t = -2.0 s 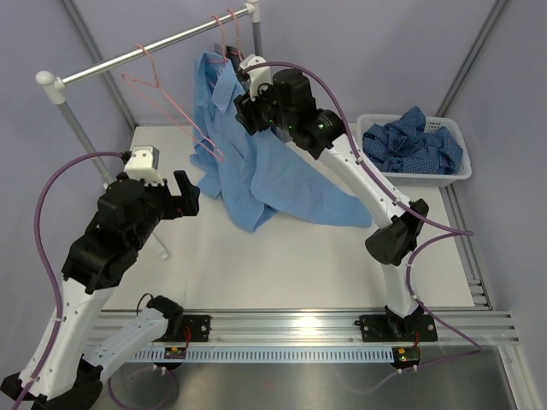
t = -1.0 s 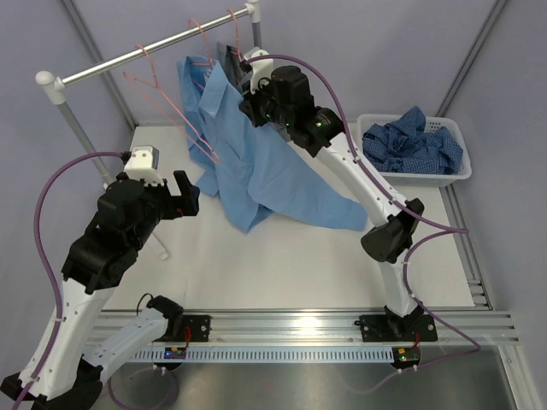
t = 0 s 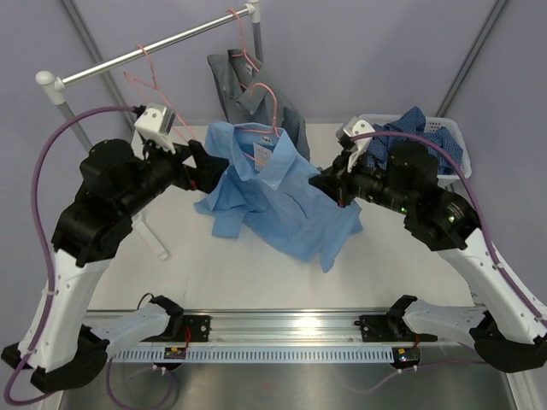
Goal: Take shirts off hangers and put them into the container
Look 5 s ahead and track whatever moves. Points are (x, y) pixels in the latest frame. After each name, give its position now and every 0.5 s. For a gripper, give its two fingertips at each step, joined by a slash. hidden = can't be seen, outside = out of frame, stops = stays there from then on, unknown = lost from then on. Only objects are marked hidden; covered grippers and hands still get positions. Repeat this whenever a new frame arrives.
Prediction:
light blue shirt: (278, 195) (286, 217) (285, 218) (286, 217) (288, 215) (290, 214) (288, 213) (287, 211) (286, 209) (287, 210) (289, 213)
pink wire hanger: (273, 152) (281, 177) (282, 177) (281, 174) (282, 170) (283, 166) (281, 166) (278, 166) (274, 166) (272, 171) (271, 179)
robot's left gripper: (196, 149)/(229, 160) (268, 138)/(296, 154) (279, 138)/(295, 144) (281, 141)/(291, 144) (282, 138)/(283, 138) (288, 133)/(288, 133) (280, 129)/(281, 129) (271, 126)/(271, 126) (267, 126)/(268, 126) (251, 132)/(252, 132) (246, 146)/(247, 146)
robot's right gripper: (311, 178)/(311, 178) (317, 204)/(317, 204) (317, 202)/(317, 202) (314, 198)/(314, 198) (315, 188)/(331, 177) (301, 186)/(318, 178) (275, 179)/(292, 175) (276, 176)/(293, 175) (275, 173)/(277, 173) (332, 164)/(332, 164) (361, 171)/(361, 171)

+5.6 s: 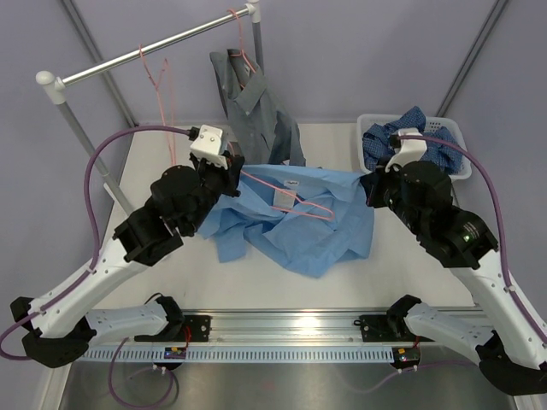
pink wire hanger: (269, 188) (284, 183) (287, 183) (289, 184) (294, 191) (303, 205) (322, 154) (256, 103) (237, 94) (222, 87) (219, 87)
robot's left gripper: (241, 157)/(241, 157) (266, 149)/(266, 149) (270, 149)/(271, 149) (274, 150)/(274, 150) (265, 145)/(280, 150) (227, 147)/(262, 156) (208, 175)/(242, 179) (193, 189)/(228, 191) (182, 199)/(217, 201) (182, 202)/(217, 204) (193, 202)/(227, 206)
robot's right gripper: (364, 178)/(364, 178) (341, 210)/(347, 207) (372, 187)/(401, 171) (314, 198)/(331, 185) (315, 199)/(315, 199) (335, 223)/(335, 223) (357, 185)/(357, 185) (279, 126)/(279, 126) (247, 88)/(247, 88) (236, 112)/(237, 111) (249, 137)/(278, 120)

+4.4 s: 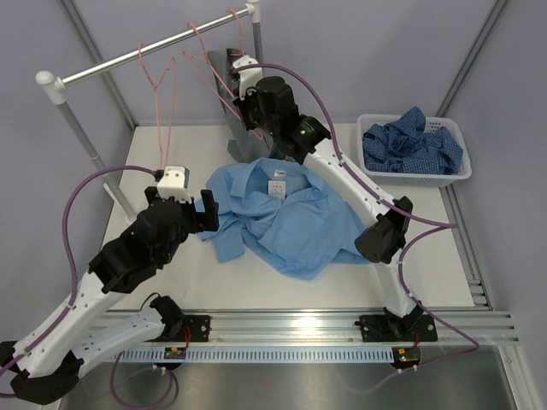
light blue shirt: (286, 219) (286, 219) (286, 219) (286, 220) (294, 222) (331, 209) (328, 231) (323, 237) (328, 226) (338, 203) (380, 138)
pink wire hanger: (222, 87) (219, 87) (217, 88) (217, 90) (209, 92) (212, 89) (212, 89) (209, 89) stops
robot's left gripper: (182, 202)/(216, 204) (190, 203)/(224, 206) (228, 179)/(259, 186) (255, 189)/(255, 189) (313, 181)/(313, 181) (387, 142)/(387, 142) (338, 202)/(344, 205) (284, 170)/(316, 179) (240, 180)/(273, 189) (224, 190)/(258, 198) (217, 189)/(251, 196)
robot's right gripper: (238, 108)/(238, 108) (240, 137)/(267, 120) (297, 176)/(328, 164) (308, 212)/(337, 206) (319, 220)/(346, 217) (367, 207)/(393, 212) (361, 215)/(389, 221) (333, 229)/(361, 237) (318, 231)/(341, 242) (350, 215)/(350, 215) (433, 44)/(433, 44)

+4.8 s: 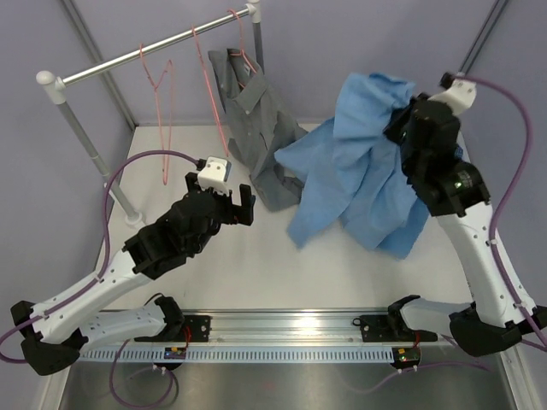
light blue shirt: (368, 167) (401, 101) (419, 111) (432, 115) (442, 120) (438, 132) (423, 152) (422, 154) stops
robot's left gripper: (220, 189)/(254, 196) (214, 190)/(249, 197) (214, 191)/(248, 197) (218, 192)/(251, 199) (217, 193)/(251, 199) (217, 193)/(251, 199) (216, 195)/(250, 201) (213, 195)/(247, 200) stops
robot's right gripper: (398, 113)/(398, 113) outside (474, 68)/(474, 68) (492, 81)/(492, 81) (505, 66)/(505, 66) (478, 81)/(478, 81) (433, 124)/(433, 124) (420, 149)/(421, 150) (434, 108)/(453, 126) (420, 180)/(433, 202) (423, 180)/(424, 182)

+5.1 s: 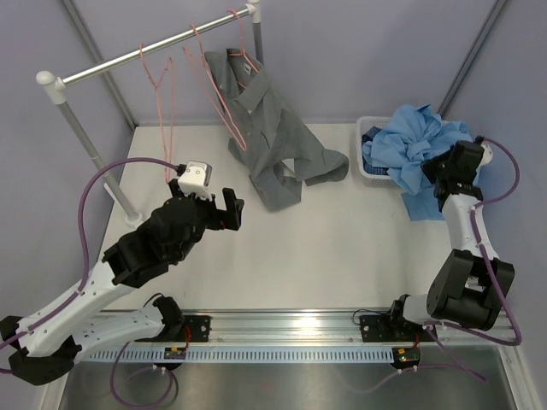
light blue shirt: (421, 157) (420, 159) (419, 161) (419, 160) (419, 160) (419, 160) (419, 160) (418, 155) (417, 147) (414, 143) (411, 148)
robot's left gripper: (208, 194)/(242, 200) (209, 196)/(243, 202) (207, 198)/(241, 203) (207, 197)/(241, 203) (210, 199)/(243, 206) (207, 201)/(240, 209) (206, 201)/(239, 208) (201, 202)/(235, 209) (199, 200)/(233, 208) (203, 198)/(237, 205) (204, 198)/(238, 204)
robot's right gripper: (424, 163)/(424, 163) (400, 120)/(400, 120) (386, 141)/(395, 150) (425, 115)/(443, 135) (408, 196)/(421, 217) (404, 211)/(415, 231) (406, 218)/(412, 231) (410, 224)/(410, 224) (448, 139)/(448, 139) (417, 92)/(417, 92) (390, 130)/(390, 130)

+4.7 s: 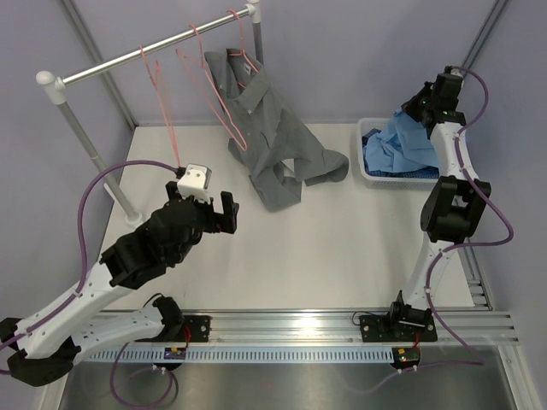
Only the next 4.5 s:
robot's left gripper: (203, 198)/(237, 204) (204, 198)/(238, 204) (199, 198)/(233, 203) (197, 196)/(232, 202) (198, 195)/(233, 201) (199, 191)/(234, 198) (190, 185)/(227, 190) (144, 189)/(184, 189) (122, 197)/(163, 195) (129, 198)/(169, 196)
robot's right gripper: (404, 106)/(404, 106) (380, 147)/(380, 147) (377, 138)/(389, 146) (430, 100)/(447, 114) (430, 145)/(440, 161) (419, 149)/(430, 166) (460, 90)/(487, 111) (457, 136)/(496, 150) (445, 170)/(485, 182) (446, 167)/(486, 180)

